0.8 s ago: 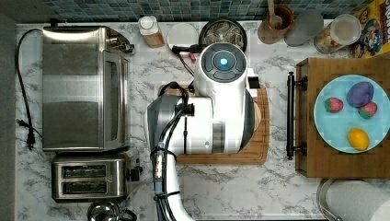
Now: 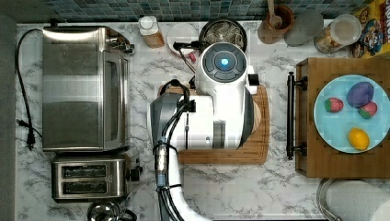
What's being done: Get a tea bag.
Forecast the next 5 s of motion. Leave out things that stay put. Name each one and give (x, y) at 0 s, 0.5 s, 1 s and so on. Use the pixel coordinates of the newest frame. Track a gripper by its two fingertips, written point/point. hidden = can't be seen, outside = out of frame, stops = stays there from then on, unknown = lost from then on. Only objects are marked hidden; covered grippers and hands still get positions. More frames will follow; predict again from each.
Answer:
gripper: (214, 97)/(209, 93) (223, 85)/(216, 79) (236, 78)/(216, 61) (236, 77)/(216, 59) (240, 52)/(219, 33) (244, 45)/(223, 24) (243, 49)/(222, 30) (231, 44)/(222, 36) (230, 40)/(226, 36) (231, 40)/(227, 36) (233, 35)/(229, 31)

